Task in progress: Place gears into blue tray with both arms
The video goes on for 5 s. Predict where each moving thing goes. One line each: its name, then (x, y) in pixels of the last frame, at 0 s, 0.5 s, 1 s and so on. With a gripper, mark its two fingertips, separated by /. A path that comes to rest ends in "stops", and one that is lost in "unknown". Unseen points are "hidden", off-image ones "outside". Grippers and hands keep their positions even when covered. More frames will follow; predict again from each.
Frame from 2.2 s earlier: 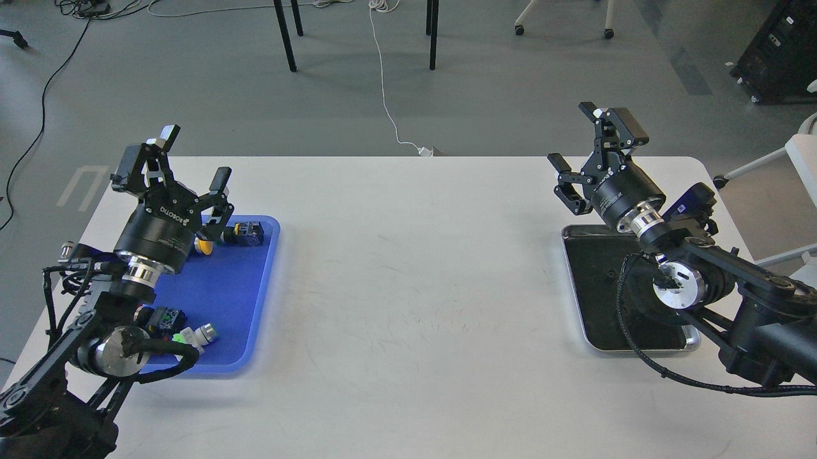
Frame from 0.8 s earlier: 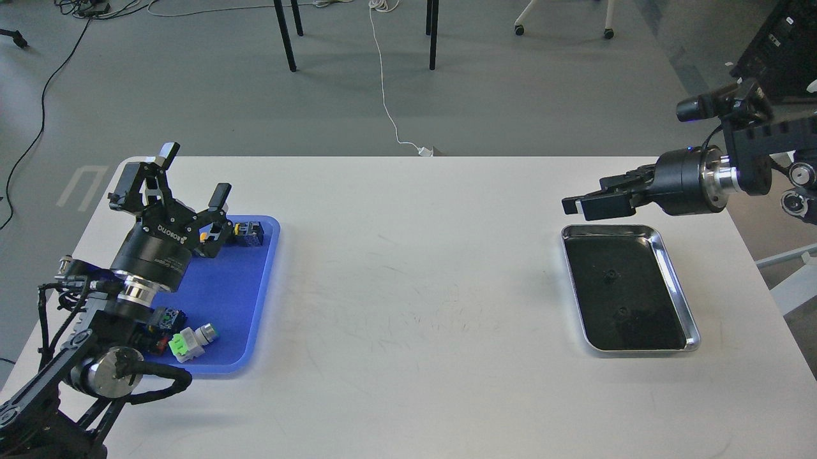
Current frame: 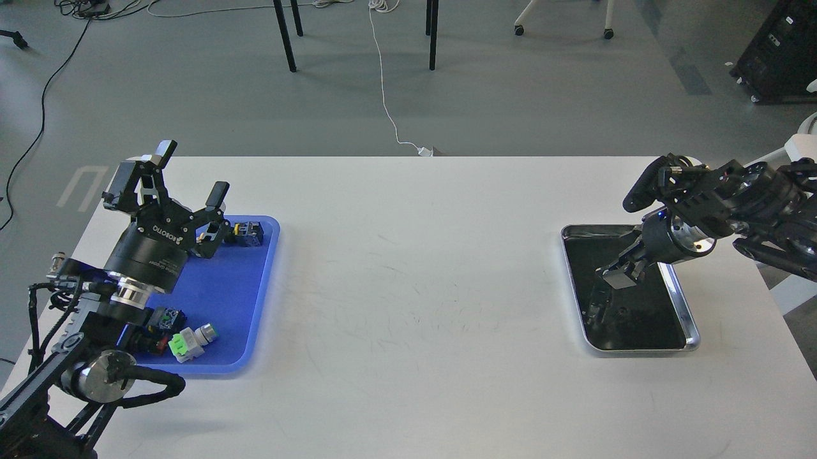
small black gear: hidden (611, 275) (611, 275) (611, 275) (606, 274) (580, 250) (470, 249) (426, 268) (423, 284) (423, 295) (423, 307)
robot's right gripper: (604, 277)/(625, 247) (609, 285)/(629, 260) (607, 284)/(623, 264) (608, 283)/(619, 269) (609, 282)/(613, 277) (582, 249)/(586, 244) (460, 245)/(463, 239) (423, 270)/(426, 264) (422, 305)/(425, 298) (424, 314)/(429, 305) (416, 318)/(434, 280)

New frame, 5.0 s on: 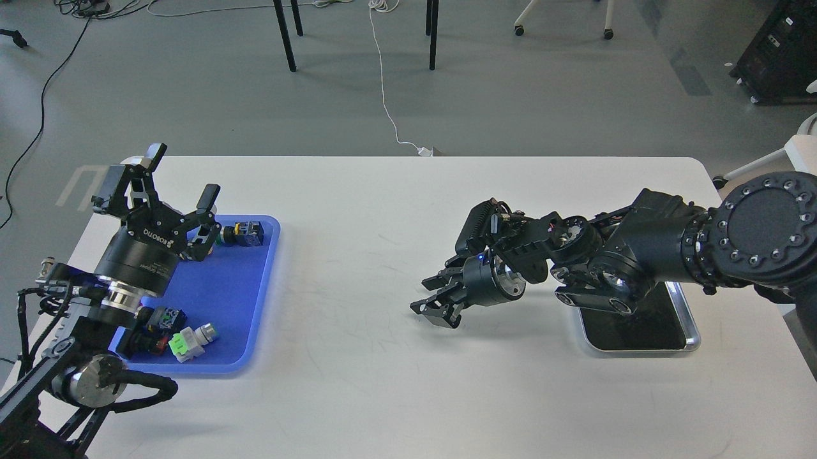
small black gear: (423, 307) (423, 307) (423, 307) (423, 307) (423, 307) (423, 307) (423, 307) (409, 287) (303, 258) (198, 261) (190, 282)
robot's left gripper: (160, 148)/(212, 185) (156, 141)/(208, 180) (271, 160)/(289, 196) (426, 305)/(401, 269) (427, 324)/(410, 283) (438, 318)/(427, 290) (431, 319)/(426, 305) (425, 311)/(422, 303) (309, 239)/(305, 231) (187, 270)/(180, 262) (198, 286)/(191, 276)
robot's right gripper: (415, 317)/(434, 279) (352, 232)/(387, 215) (527, 118)/(513, 162) (623, 137)/(581, 176) (634, 146)/(592, 184) (639, 152)/(597, 190) (640, 151)/(599, 189) (641, 150)/(599, 188) (635, 148)/(594, 186) stops

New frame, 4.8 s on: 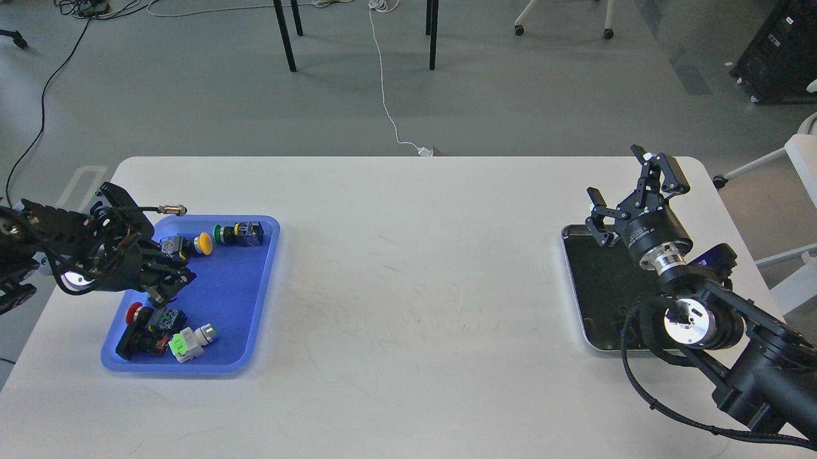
small black gear: (185, 274) (196, 291) (198, 295) (198, 295) hidden hidden hidden hidden hidden hidden hidden
robot's left gripper: (192, 279)/(186, 271) (210, 303)/(185, 268) (259, 195)/(224, 181) (267, 101)/(292, 145) (247, 169)/(278, 209) (245, 173)/(279, 213) stops
robot's right gripper: (634, 147)/(592, 185) (634, 147)/(593, 186) (637, 146)/(595, 184) (636, 148)/(595, 186) (638, 149)/(597, 188) (638, 149)/(597, 188) (600, 129)/(593, 170) (599, 219)/(627, 228) (642, 314)/(677, 287) (609, 327)/(634, 304) (611, 319)/(621, 309)

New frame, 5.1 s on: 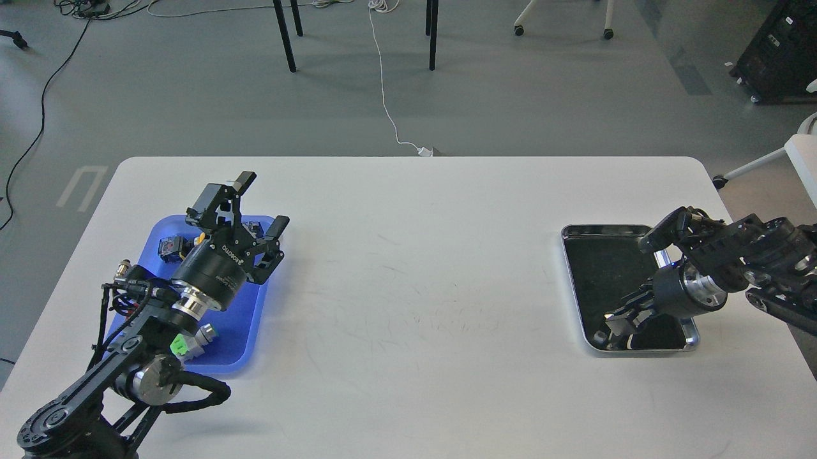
small black gear: (619, 312) (611, 299) (566, 271) (461, 263) (433, 293) (429, 301) hidden (425, 296) (425, 296) hidden (425, 296)
robot's left gripper: (249, 176)/(283, 217) (249, 176)/(283, 217) (250, 174)/(284, 214) (247, 172)/(281, 212) (244, 173)/(278, 214) (245, 175)/(278, 215) (244, 175)/(278, 215) (246, 174)/(280, 215) (295, 171)/(308, 208) (452, 285)/(424, 260) (440, 302)/(426, 260)
robot's right gripper: (611, 319)/(619, 310) (609, 307)/(616, 300) (551, 253)/(557, 245) (452, 254)/(458, 246) (430, 306)/(436, 297) (429, 306)/(435, 297) (415, 311)/(433, 286) (423, 255)/(456, 238) (532, 145)/(530, 186) (604, 158)/(576, 201) (609, 164)/(580, 206)

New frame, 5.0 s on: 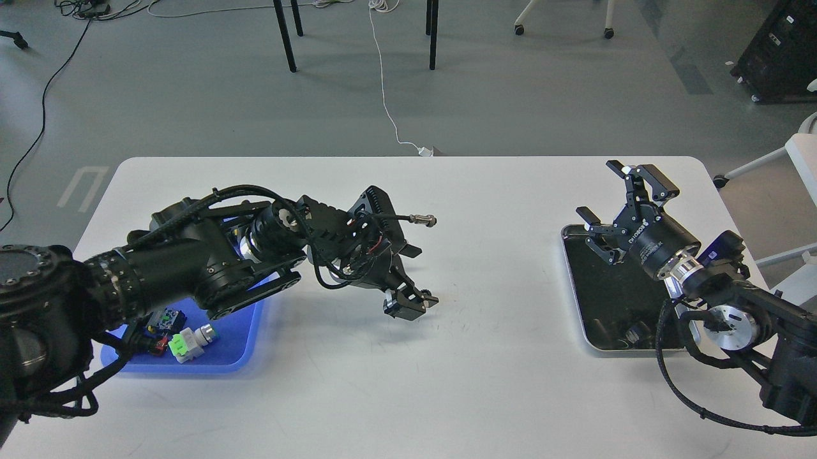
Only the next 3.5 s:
small black gear: (425, 296) (425, 296) (430, 296) (396, 265) (250, 247) (224, 264) (230, 274) (230, 274)
robot's left gripper: (439, 300)/(423, 258) (429, 305)/(422, 282) (429, 301)/(426, 295) (396, 263)/(392, 257) (251, 252)/(245, 247) (227, 267)/(217, 259) (237, 261)/(206, 240) (269, 148)/(255, 176)

